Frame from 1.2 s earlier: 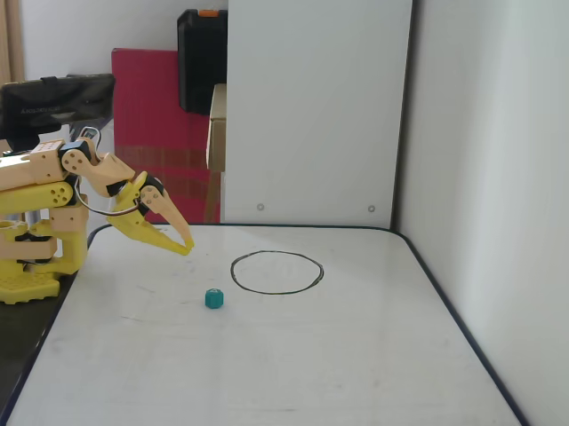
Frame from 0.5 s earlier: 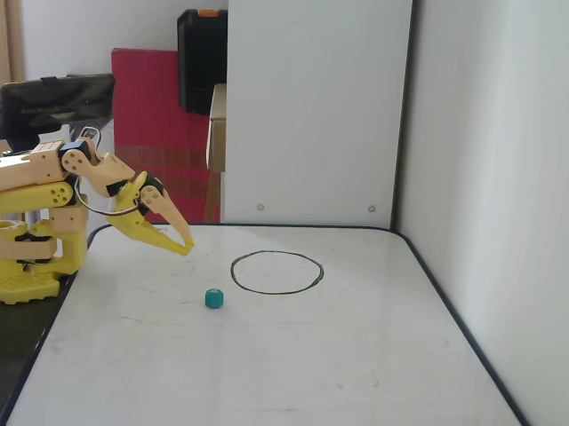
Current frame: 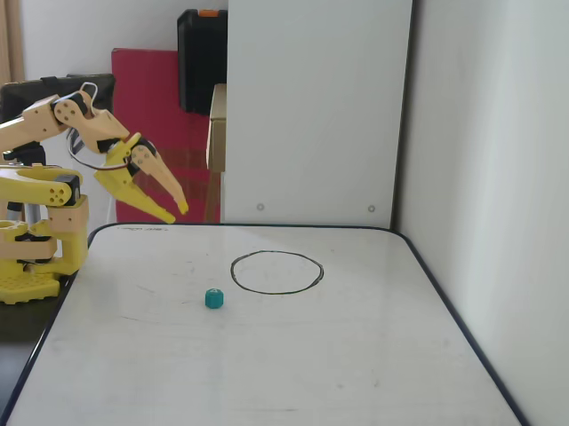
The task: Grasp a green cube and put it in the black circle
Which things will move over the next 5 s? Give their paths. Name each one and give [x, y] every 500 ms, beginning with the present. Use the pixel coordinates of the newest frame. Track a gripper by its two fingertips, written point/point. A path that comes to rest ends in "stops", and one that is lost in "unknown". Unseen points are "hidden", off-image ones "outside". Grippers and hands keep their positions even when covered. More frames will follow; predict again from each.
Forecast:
small green cube: [214, 299] [214, 299] [214, 299] [214, 299] [214, 299] [214, 299] [213, 300] [229, 261] [248, 211] [272, 239] [276, 256]
gripper: [178, 221]/[183, 216] [192, 222]/[205, 215] [203, 262]/[221, 257] [203, 287]/[221, 282] [202, 297]/[221, 293] [206, 299]/[223, 295] [208, 303]/[217, 301] [215, 270]/[221, 268] [243, 212]/[248, 210] [270, 243]/[275, 241] [273, 258]/[278, 257]

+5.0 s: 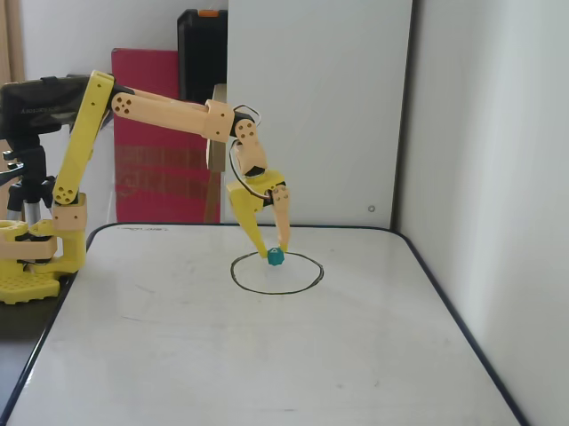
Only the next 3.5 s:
gripper: [273, 258]/[278, 257] [272, 263]/[277, 261] [272, 265]/[283, 262] [256, 176]/[263, 173] [205, 194]/[206, 194] [176, 241]/[176, 241] [168, 263]/[169, 263] [169, 266]/[169, 266]

